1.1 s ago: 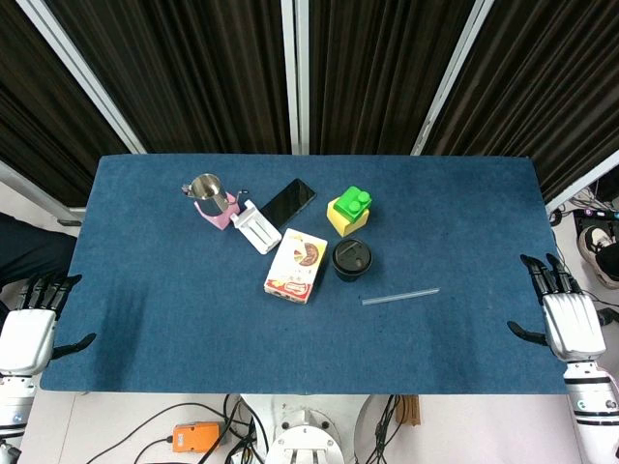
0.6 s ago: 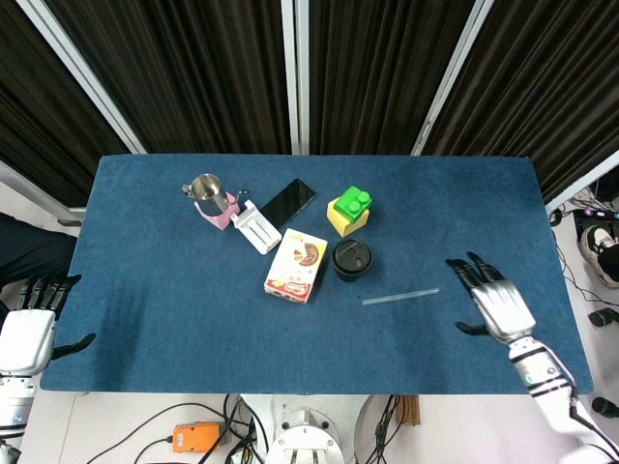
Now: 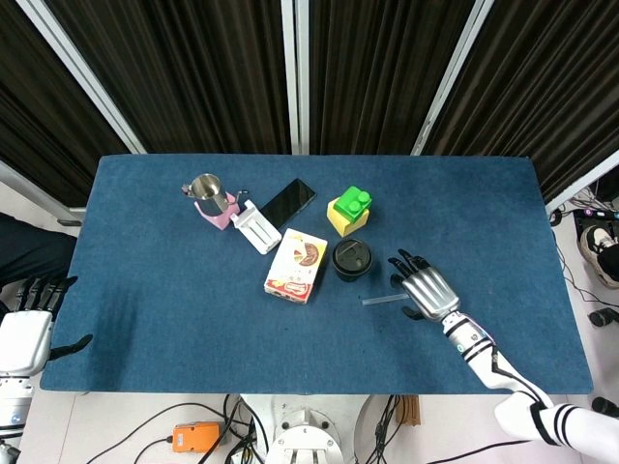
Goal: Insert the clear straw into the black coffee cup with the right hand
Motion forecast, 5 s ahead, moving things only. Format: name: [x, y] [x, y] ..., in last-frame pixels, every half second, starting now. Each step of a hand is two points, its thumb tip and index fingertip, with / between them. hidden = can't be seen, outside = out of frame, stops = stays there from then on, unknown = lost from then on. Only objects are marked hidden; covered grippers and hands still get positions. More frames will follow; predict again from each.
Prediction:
clear straw: [400, 297] [402, 297] [404, 299] [411, 279] [384, 250] [351, 237] [347, 244] [349, 246] [354, 254] [362, 263] [362, 263]
left robot hand: [92, 336]/[76, 277] [91, 338]/[76, 279] [90, 338]/[73, 280] [89, 337]/[72, 279] [87, 335]/[70, 277] [85, 335]/[67, 277] [85, 336]/[67, 278] [85, 337]/[67, 279] [85, 337]/[67, 279] [83, 334]/[62, 279] [79, 333]/[52, 279]
right robot hand: [402, 308]/[392, 281] [399, 307]/[390, 285] [399, 303]/[395, 288] [402, 281]/[401, 271] [377, 253]/[380, 243] [346, 241]/[352, 229] [341, 246]/[346, 234] [344, 247]/[349, 236] [344, 253]/[347, 234] [366, 256]/[370, 219] [399, 253]/[406, 205]

